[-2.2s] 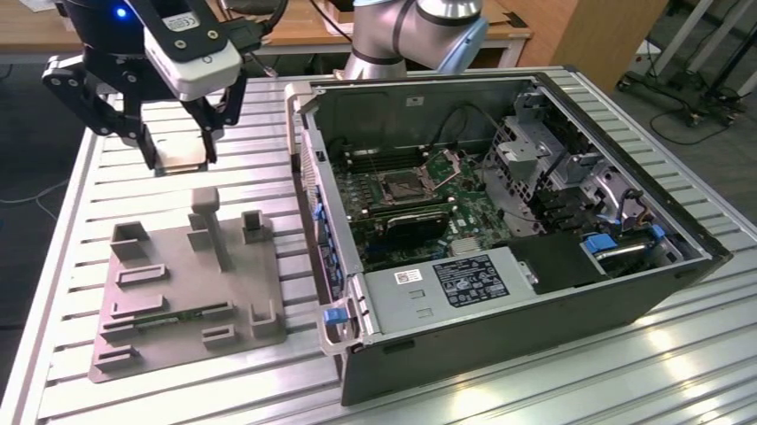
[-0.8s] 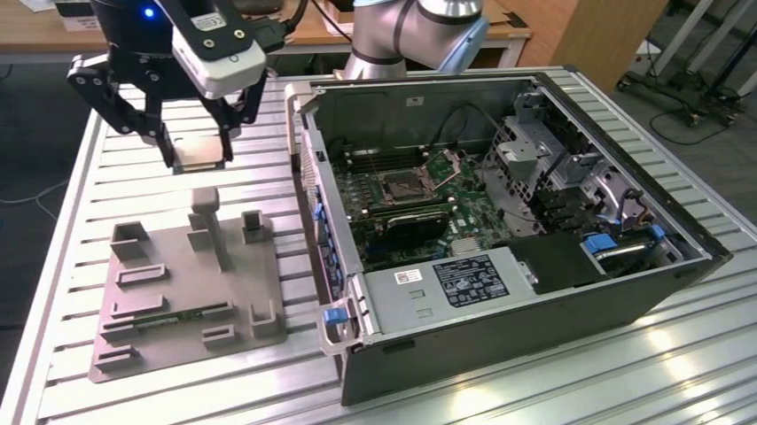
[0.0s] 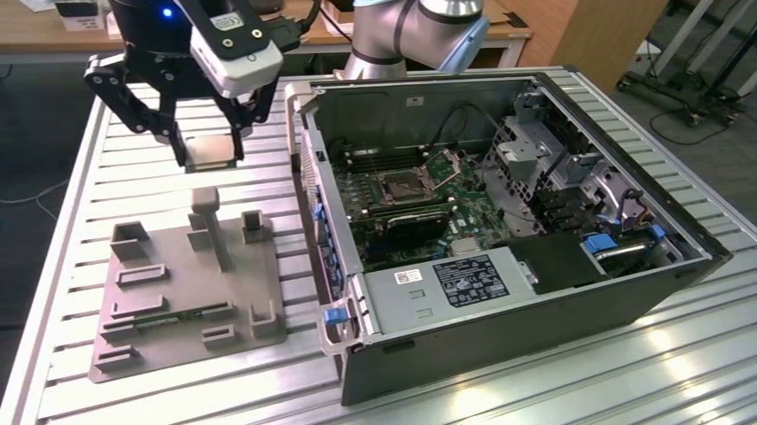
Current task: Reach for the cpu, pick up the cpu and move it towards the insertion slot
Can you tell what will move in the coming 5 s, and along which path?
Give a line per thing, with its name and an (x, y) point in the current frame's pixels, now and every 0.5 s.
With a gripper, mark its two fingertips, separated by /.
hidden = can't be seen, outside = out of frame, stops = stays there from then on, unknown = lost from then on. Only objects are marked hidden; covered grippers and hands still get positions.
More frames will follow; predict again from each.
square silver CPU: (211, 151) (215, 151) (220, 150) (224, 150) (228, 149) (231, 149) (235, 149) (240, 148) (245, 148) (249, 147) (253, 147)
gripper: (274, 209)/(230, 214) (279, 208)/(235, 214) (284, 207)/(240, 213) (287, 207)/(243, 213) (290, 207)/(247, 212) (294, 206)/(250, 212) (297, 206)/(254, 211) (301, 205)/(258, 211) (305, 205)/(262, 210) (308, 204)/(266, 210) (312, 204)/(269, 209)

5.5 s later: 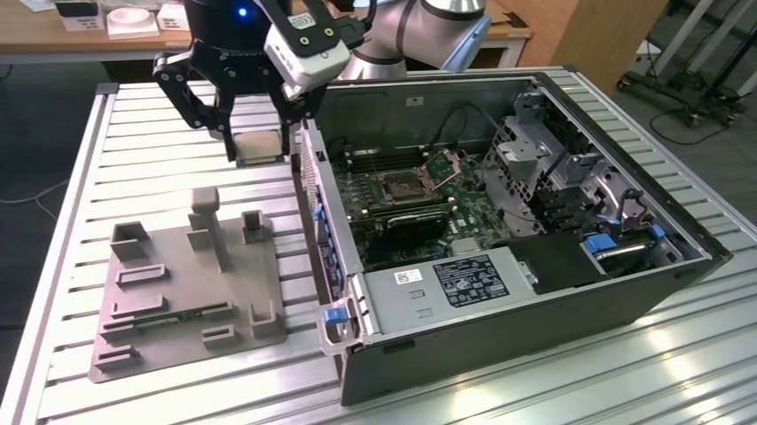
square silver CPU: (258, 146) (263, 146) (269, 146) (274, 145) (280, 145) (286, 144) (291, 144) (295, 143) (300, 143) (304, 143) (306, 142)
gripper: (316, 203)/(274, 209) (321, 203)/(279, 208) (326, 202)/(284, 208) (331, 201)/(290, 207) (336, 201)/(295, 206) (341, 200)/(300, 206) (346, 199)/(306, 205) (350, 199)/(310, 204) (354, 198)/(314, 204) stops

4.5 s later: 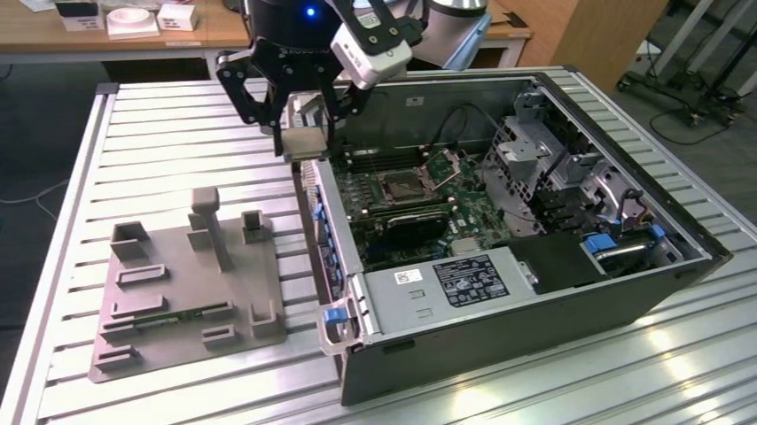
square silver CPU: (304, 143) (306, 142) (308, 142) (310, 142) (311, 142) (313, 142) (314, 142) (315, 141) stops
gripper: (356, 198)/(316, 204) (358, 198)/(318, 203) (360, 198)/(320, 203) (361, 198)/(322, 203) (363, 197)/(323, 203) (364, 197)/(325, 202) (366, 197)/(326, 202) stops

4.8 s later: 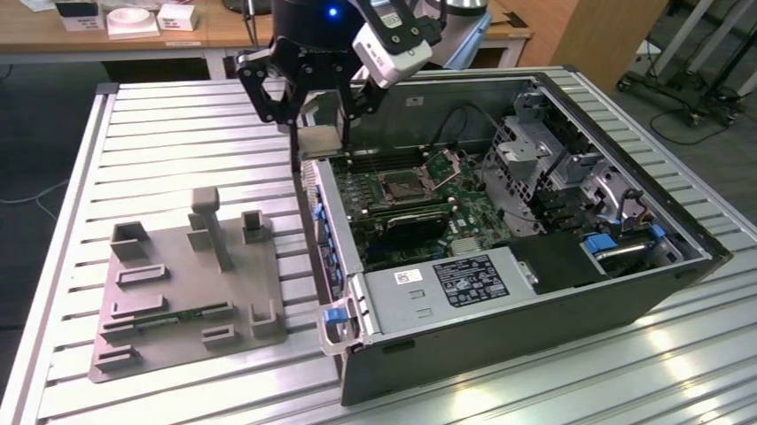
square silver CPU: (319, 141) (324, 140) (328, 139) (333, 139) (337, 139) (342, 138) (345, 138) (347, 138) (349, 137) stops
gripper: (370, 196)/(330, 202) (373, 196)/(334, 201) (378, 195)/(339, 201) (383, 195)/(345, 200) (388, 194)/(350, 199) (390, 194)/(352, 199) (392, 193)/(354, 198) (394, 193)/(356, 198) (396, 193)/(359, 198) stops

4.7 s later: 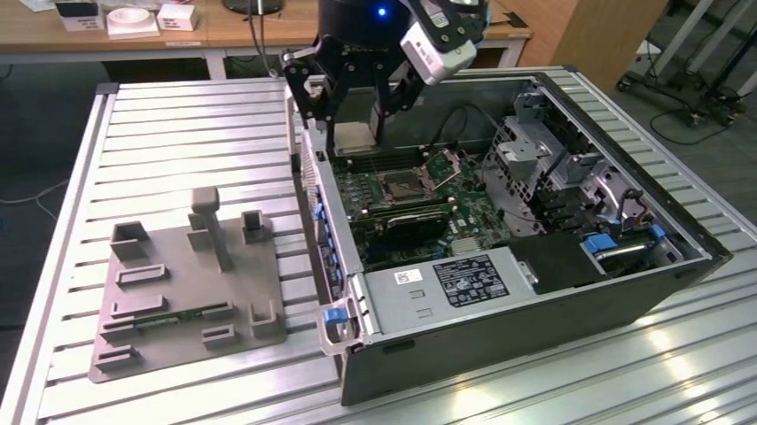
square silver CPU: (354, 137) (356, 136) (359, 136) (362, 135) (365, 135) (369, 135) (372, 135) (375, 134) (378, 134) stops
gripper: (400, 192)/(362, 197) (402, 192)/(365, 197) (404, 192)/(367, 197) (407, 191)/(370, 196) (411, 191)/(374, 196) (413, 190)/(377, 195) (416, 190)/(379, 195) (419, 189)/(382, 194) (421, 189)/(385, 194) stops

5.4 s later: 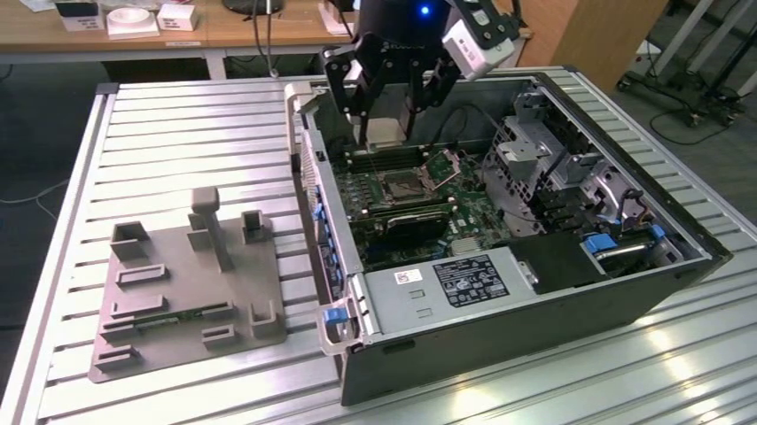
square silver CPU: (384, 132) (386, 131) (388, 130) (391, 127) (394, 124) (397, 118) (400, 112) (403, 106) (406, 102) (407, 99) (409, 96)
gripper: (427, 187)/(391, 192) (429, 186)/(393, 191) (431, 186)/(395, 190) (434, 184)/(398, 188) (435, 177)/(400, 181) (438, 169)/(404, 174) (442, 163)/(409, 167) (445, 157)/(412, 161) (445, 153)/(413, 157) (446, 150)/(414, 153) (447, 147)/(416, 150)

